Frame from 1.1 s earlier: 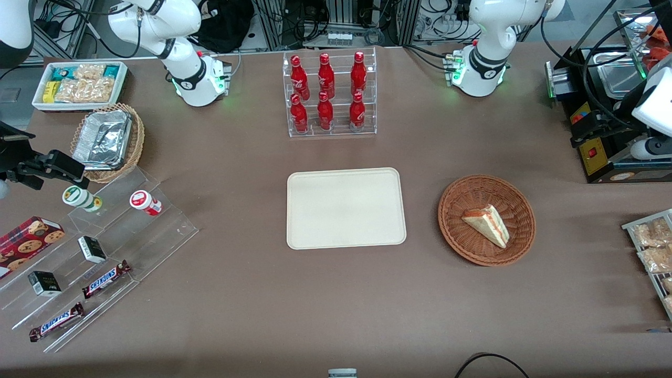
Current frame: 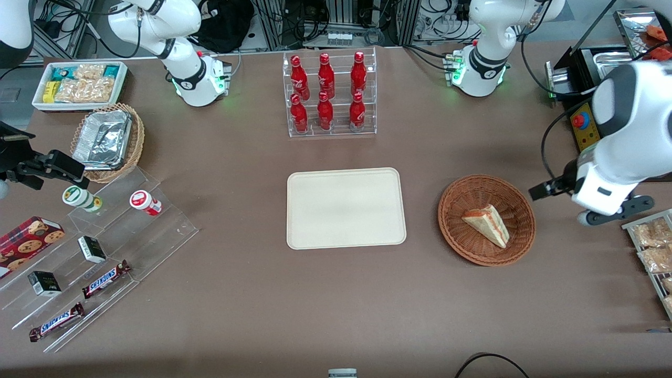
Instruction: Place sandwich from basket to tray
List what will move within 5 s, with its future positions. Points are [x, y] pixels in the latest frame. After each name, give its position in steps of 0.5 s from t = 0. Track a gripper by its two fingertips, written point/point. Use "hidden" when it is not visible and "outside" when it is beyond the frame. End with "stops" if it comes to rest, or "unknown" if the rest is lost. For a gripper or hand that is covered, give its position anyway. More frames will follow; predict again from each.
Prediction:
triangular sandwich: [487, 225] [487, 225] [487, 225] [487, 225] [487, 225] [486, 224] [477, 216] [447, 210] [389, 207] [358, 207] [350, 206]
gripper: [535, 196]/[570, 185] [505, 215]/[528, 196] [495, 214]/[512, 193] [487, 219]/[504, 198] [480, 225]/[496, 206] [484, 221]/[489, 216] [496, 218]/[499, 215] [443, 195]/[447, 192] [380, 188]/[384, 186] [351, 194]/[356, 193] [343, 191]/[347, 191]

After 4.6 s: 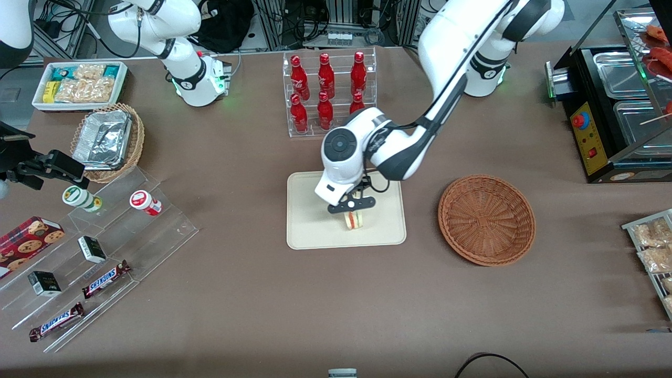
gripper: [347, 194]/[352, 193] [343, 192]/[348, 191] [340, 190]/[348, 189] [330, 192]/[356, 187] [359, 195]/[390, 183] [449, 180]/[483, 159] [521, 173]/[559, 154] [560, 159]/[600, 145] [558, 145]/[600, 134] [559, 151]/[603, 145] [571, 143]/[617, 139]

